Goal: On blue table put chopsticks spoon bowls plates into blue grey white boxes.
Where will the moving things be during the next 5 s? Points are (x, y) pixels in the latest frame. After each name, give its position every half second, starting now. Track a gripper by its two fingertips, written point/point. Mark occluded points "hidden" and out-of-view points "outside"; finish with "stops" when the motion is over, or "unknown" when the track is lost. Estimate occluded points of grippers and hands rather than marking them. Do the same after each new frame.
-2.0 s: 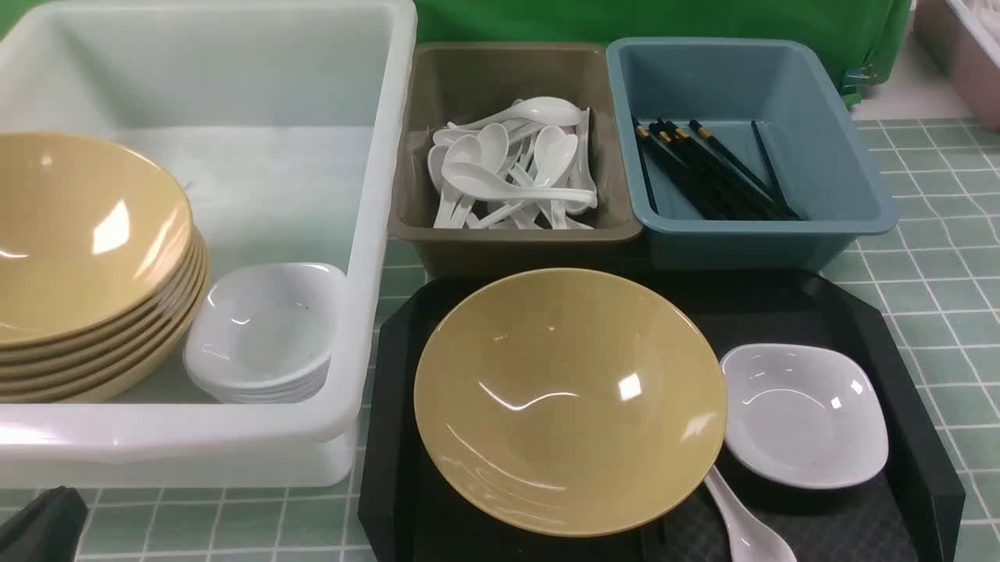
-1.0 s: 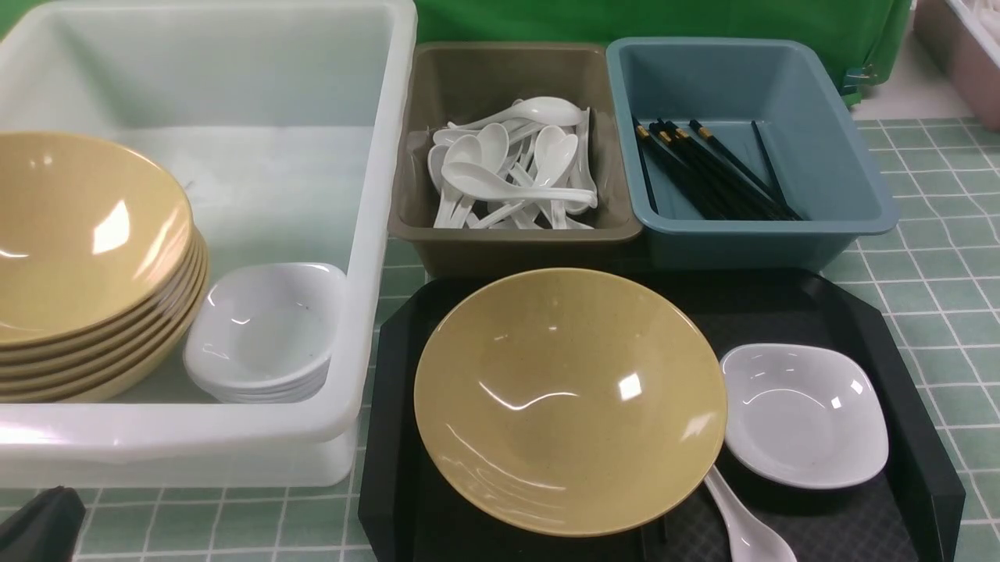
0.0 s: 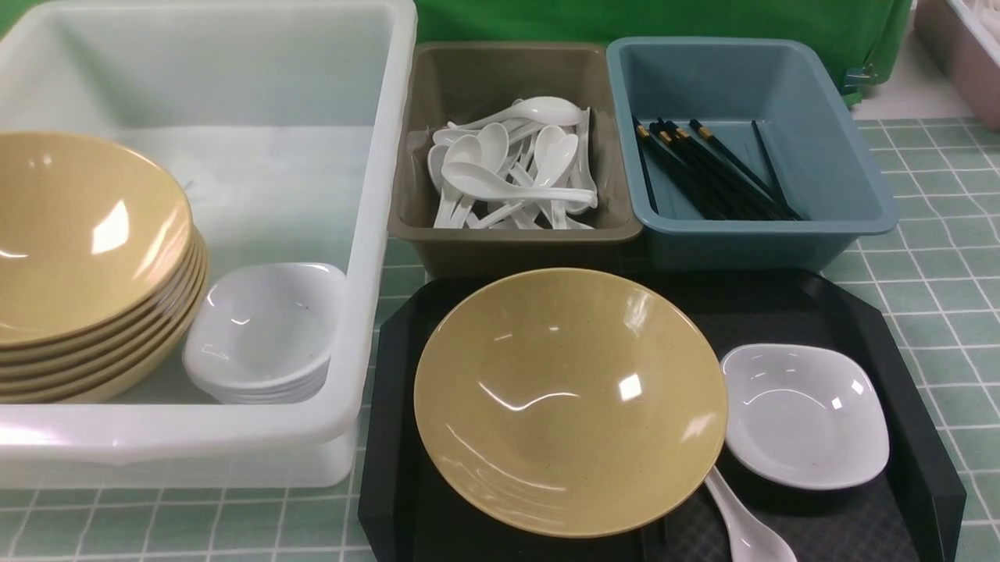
large tan bowl: (570, 401) (570, 401) (570, 401) (570, 401) (570, 401) (582, 410) (597, 417) (580, 393) (180, 139) (35, 182) (38, 219)
robot's left gripper: outside outside (73, 147)/(74, 146) (429, 247)/(430, 248) (441, 289)/(491, 322) (488, 354)/(541, 379) (505, 361)/(553, 382) (517, 322)/(526, 327) outside outside outside
robot's right gripper: outside outside outside (992, 523)/outside (913, 503)/(928, 494) (907, 503)/(924, 493) (905, 496)/(923, 486) stops

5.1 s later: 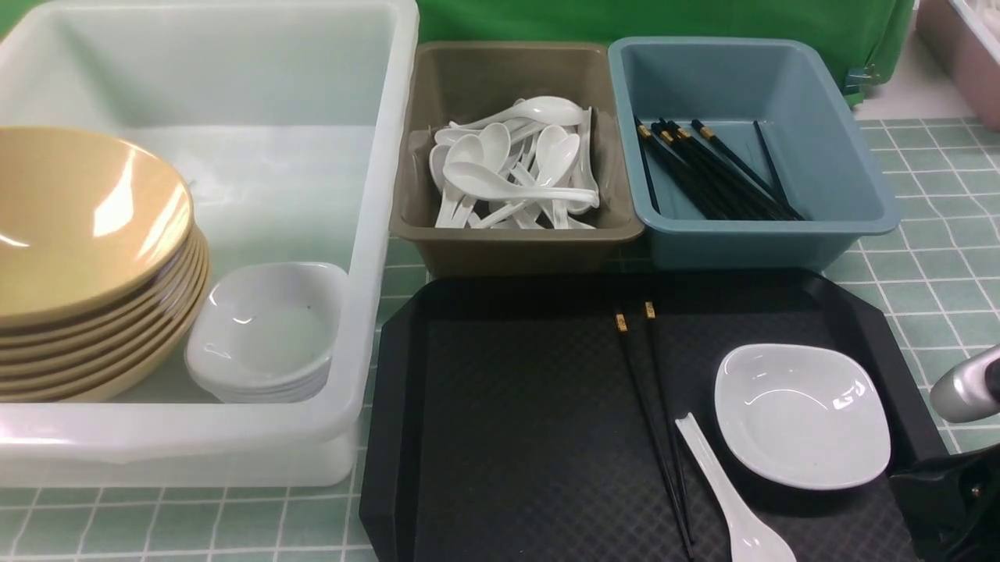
white soup spoon: (739, 503) (739, 503) (739, 503) (685, 513) (598, 165) (519, 178) stops
small white dish: (802, 415) (802, 415) (802, 415) (802, 415) (802, 415) (802, 415) (804, 411) (809, 400) (782, 411) (755, 423) (423, 140)
robot's right gripper: (898, 492)/(922, 480) (890, 493)/(916, 481) outside/(864, 558) outside (625, 177)/(636, 173) (599, 152)/(635, 135) (777, 362)/(807, 335) (786, 395)/(810, 374) (781, 380)/(817, 356) (785, 386)/(791, 384) (410, 75)/(418, 75)

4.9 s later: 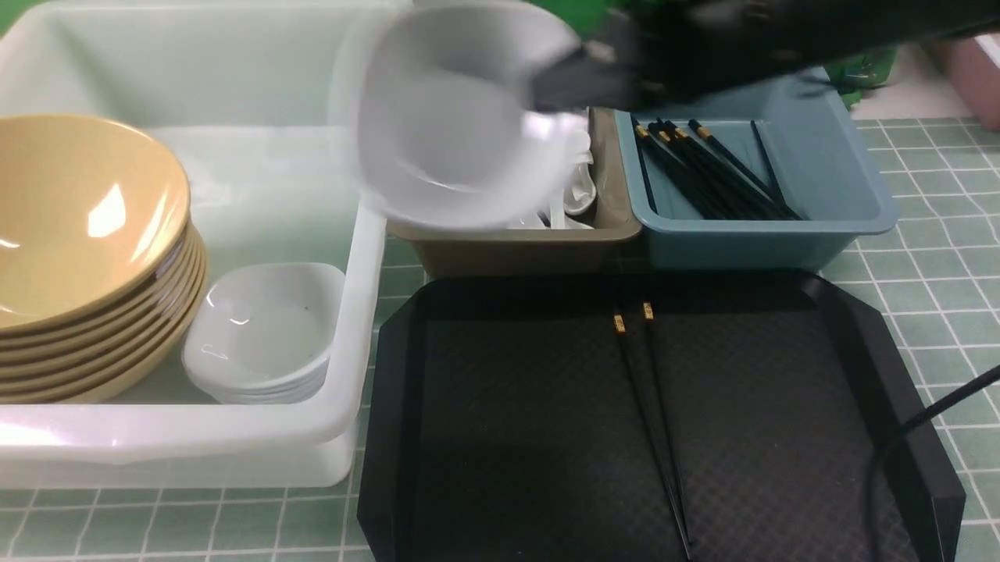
small white dish: (464, 114) (258, 244) (266, 320) stops
black chopstick with gold band: (653, 432) (653, 432) (653, 432) (646, 434) (629, 437) (627, 421) (616, 403) (619, 398) (620, 387) (620, 373) (614, 400)
black chopstick with gold band: (667, 418) (667, 418) (667, 418) (668, 418) (671, 418) (688, 338) (698, 366) (699, 372) (700, 356) (703, 339) (703, 339)
robot's right gripper: (526, 86)/(532, 86) (323, 223)/(338, 221) (359, 208)/(412, 186) (694, 398)/(724, 377) (650, 400)/(676, 386) (687, 361)/(692, 358) (691, 50)/(695, 48) (708, 389)/(730, 363) (699, 405)/(705, 397) (692, 387)/(694, 384) (657, 342)/(660, 337)

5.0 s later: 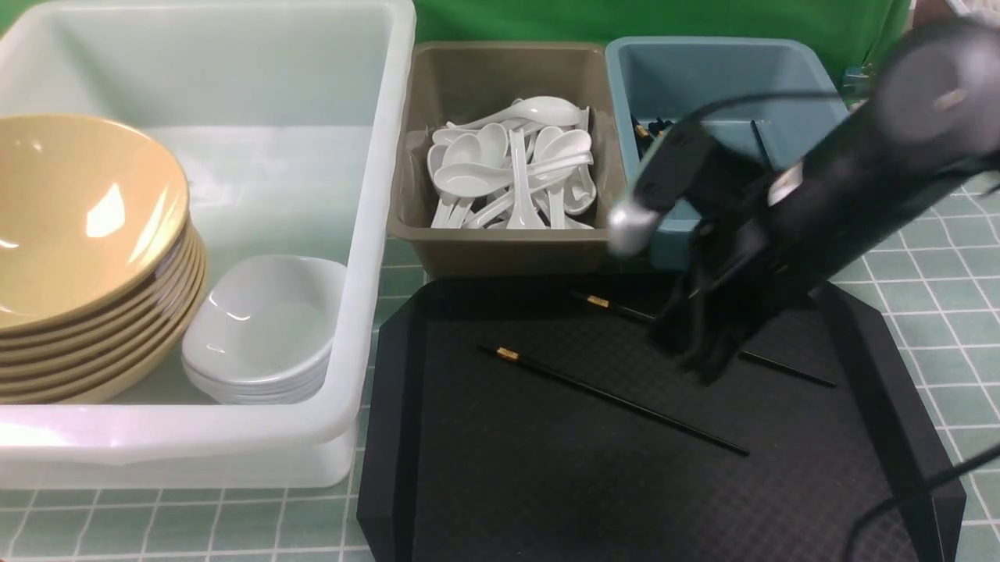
black chopstick with gold band: (614, 400) (609, 407) (575, 356) (587, 338) (589, 332) (589, 328) (589, 328) (584, 337) (569, 379) (569, 379) (506, 448)
black chopstick with gold band: (703, 339) (703, 339) (703, 339) (703, 339) (703, 339) (703, 339) (703, 339) (692, 365) (659, 437) (659, 437) (669, 398)
robot's right gripper: (657, 342)/(660, 337) (586, 414)/(595, 393) (561, 152)/(563, 148) (627, 292)/(630, 286) (600, 374)/(616, 340) (635, 361)/(637, 358) (736, 299)/(739, 296) (676, 345)/(678, 342) (669, 387)/(671, 383) (689, 485)/(704, 459) (711, 427)/(715, 422)

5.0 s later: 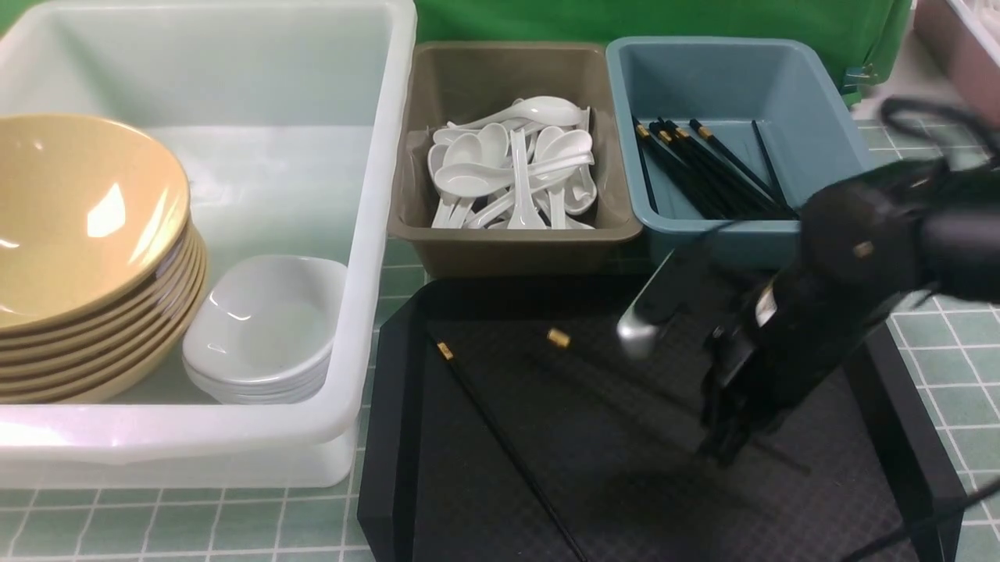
black chopstick with gold band: (506, 448) (506, 448) (506, 448) (506, 448) (478, 453) (478, 452) (493, 450) (520, 443) (532, 439) (555, 357) (622, 221)
black chopstick with gold band: (669, 398) (743, 97) (746, 154) (744, 168) stops
robot's right gripper: (711, 427)/(715, 422) (776, 18)/(782, 15) (704, 152)/(737, 142) (546, 391)/(574, 368) (503, 432)/(529, 407) (450, 440)/(478, 413) (477, 434)/(482, 429) (596, 155)/(600, 152) (518, 418)/(538, 399) (534, 422)/(540, 415) (634, 38)/(641, 33)

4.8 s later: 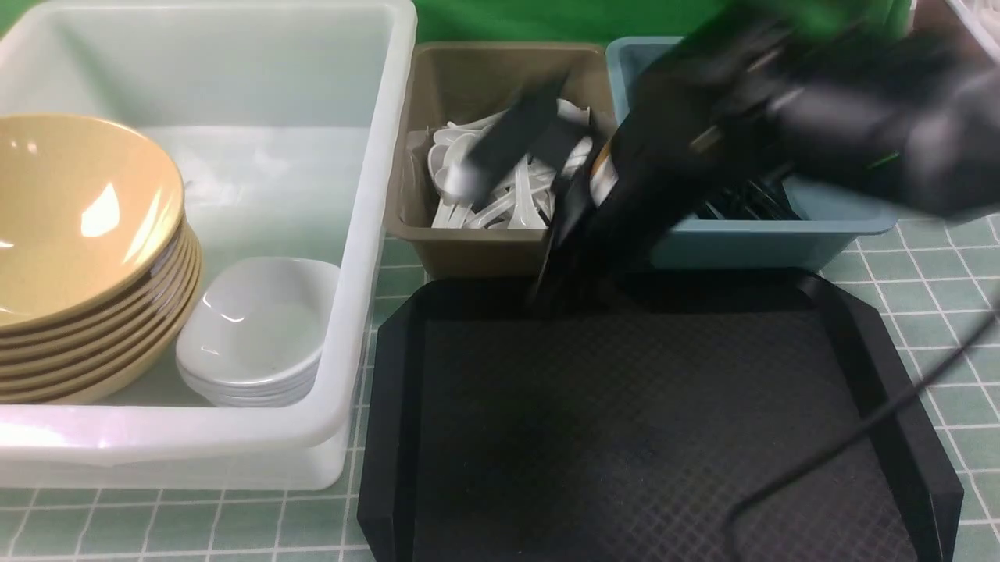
black chopstick with gold band: (575, 242) (693, 190) (744, 172) stops
robot's left gripper: outside outside outside outside outside (60, 393)/(75, 387) (117, 427)/(131, 423) (140, 442)/(154, 439) (49, 442)/(68, 441) (63, 496)/(69, 495) (73, 499)/(73, 499)
robot's right gripper: (562, 294)/(567, 288) (699, 100)/(717, 95) (843, 89)/(856, 82) outside outside outside outside stops

